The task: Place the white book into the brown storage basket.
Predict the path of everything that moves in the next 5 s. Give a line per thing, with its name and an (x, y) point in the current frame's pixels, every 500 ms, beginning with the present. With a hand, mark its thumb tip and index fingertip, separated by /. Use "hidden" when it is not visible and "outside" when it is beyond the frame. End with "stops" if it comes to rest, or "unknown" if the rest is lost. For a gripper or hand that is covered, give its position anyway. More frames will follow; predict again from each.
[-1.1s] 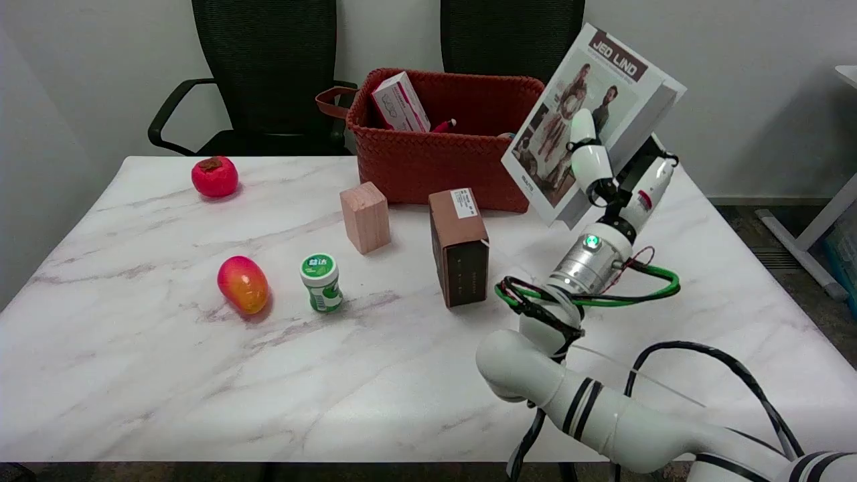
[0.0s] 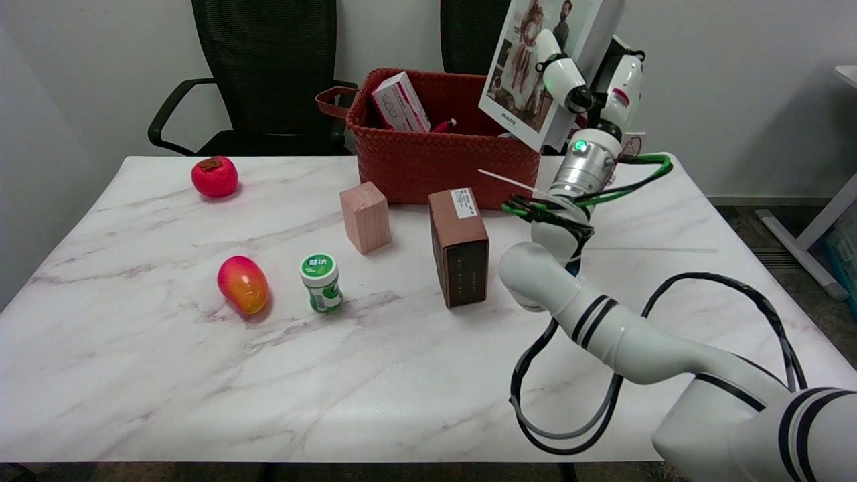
white book: (553, 58) (518, 45) (484, 32) (474, 31) (470, 63) (455, 98) (452, 111) (448, 122) (445, 126) stops
white robot hand: (544, 33)/(593, 31) (505, 26)/(550, 18) (467, 18)/(506, 5) (447, 23)/(478, 0) (441, 64)/(459, 27) (427, 103)/(443, 59) (419, 117)/(454, 36) (416, 123)/(472, 16) (436, 95)/(519, 9) (455, 66)/(567, 3) (480, 82)/(619, 0)

